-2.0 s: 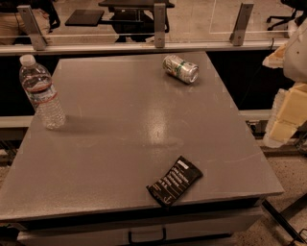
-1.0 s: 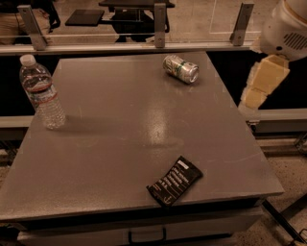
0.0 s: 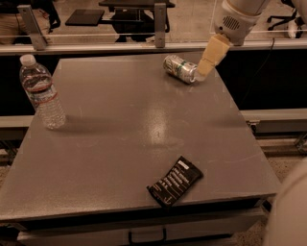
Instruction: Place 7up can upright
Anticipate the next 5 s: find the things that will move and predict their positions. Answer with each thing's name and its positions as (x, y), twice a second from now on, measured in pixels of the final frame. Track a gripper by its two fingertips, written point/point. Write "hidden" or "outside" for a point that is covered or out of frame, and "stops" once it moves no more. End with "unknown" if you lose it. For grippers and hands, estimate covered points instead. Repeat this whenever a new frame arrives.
silver and green 7up can: (181, 69) (181, 69) (181, 69) (181, 69) (181, 69) (181, 69) (179, 70) (179, 66) (181, 55) (183, 48) (186, 53)
robot gripper with yellow fingers: (199, 79)/(218, 42) (188, 75)/(209, 48) (179, 74)/(199, 52) (171, 75)/(192, 56) (167, 78)/(189, 58) (163, 80)/(185, 60) (164, 77)/(177, 62) (165, 71)/(177, 57) (166, 60)/(178, 46) (169, 53)/(180, 39) (172, 56)/(181, 42)

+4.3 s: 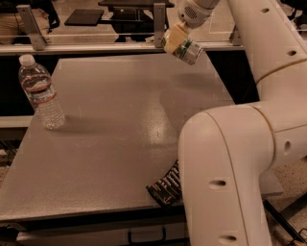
silver and green 7up can: (182, 47) (185, 51) (188, 55) (186, 61) (181, 65) (181, 65) (180, 62) (181, 62) (183, 61) (185, 61) (187, 63)
robot gripper with yellow fingers: (168, 52)/(179, 38) (171, 55)/(181, 41) (174, 58)/(182, 43) (173, 63)/(181, 48) (170, 65)/(180, 51) (169, 64)/(181, 51) (169, 61)/(181, 49) (170, 60)/(183, 49) (173, 59)/(187, 49) (175, 58)/(190, 49) (177, 60)/(192, 50)

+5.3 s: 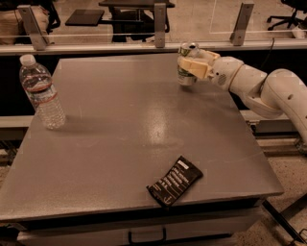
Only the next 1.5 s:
silver and green 7up can: (188, 64) (189, 66) (191, 68) (191, 70)
robot gripper with yellow fingers: (179, 61)/(194, 52) (180, 63)/(195, 54) (181, 64)/(197, 56) (178, 74)/(201, 54)

